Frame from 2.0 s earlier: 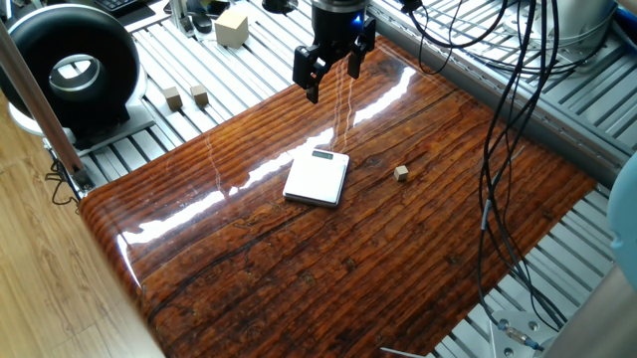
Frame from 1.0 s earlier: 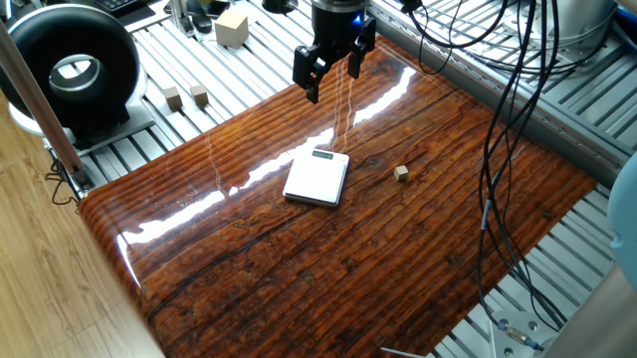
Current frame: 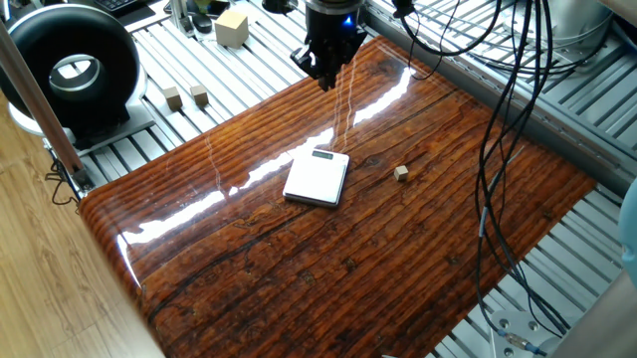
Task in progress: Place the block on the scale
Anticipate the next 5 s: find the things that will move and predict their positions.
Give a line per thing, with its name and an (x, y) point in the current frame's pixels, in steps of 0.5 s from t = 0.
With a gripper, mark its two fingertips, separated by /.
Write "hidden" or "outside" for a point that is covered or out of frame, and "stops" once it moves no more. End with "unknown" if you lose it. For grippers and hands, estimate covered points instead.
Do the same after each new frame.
gripper: (327, 87)/(327, 86) (325, 88)/(326, 88) (322, 103)/(323, 102) (320, 109)/(320, 109) (325, 114)/(326, 114) (320, 125)/(324, 120) (349, 129)/(353, 123) (369, 140)/(373, 127) (380, 158)/(381, 144) (382, 174)/(382, 160) (384, 177)/(382, 163)

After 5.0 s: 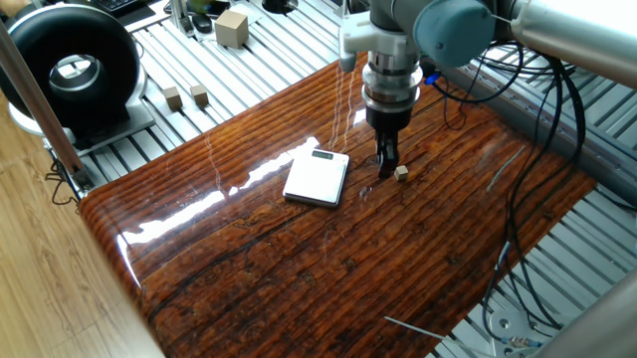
small wooden block: (401, 174) (401, 174) (401, 174) (401, 174) (401, 174) (401, 174) (401, 174) (399, 171) (382, 157) (358, 150) (324, 154)
gripper: (384, 177)/(382, 163) (389, 176)/(386, 161) (396, 174)/(392, 159) (400, 175)/(396, 160) (400, 177)/(396, 162) (399, 177)/(396, 165) (398, 175)/(396, 166) (397, 174)/(396, 167) (385, 159)/(384, 152) (353, 149)/(354, 142) (323, 156)/(327, 149)

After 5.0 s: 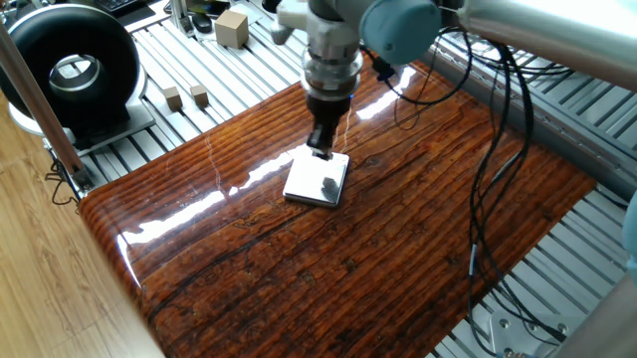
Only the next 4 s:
small wooden block: (324, 154) (310, 153) (305, 158) (308, 161) (313, 164) (314, 167) stops
gripper: (322, 156)/(326, 149) (305, 155)/(310, 149) (301, 161)/(305, 155) (303, 166)/(308, 160) (310, 168)/(315, 161) (309, 172)/(317, 160) (308, 172)/(317, 159) (314, 158)/(321, 149) (322, 134)/(323, 134)

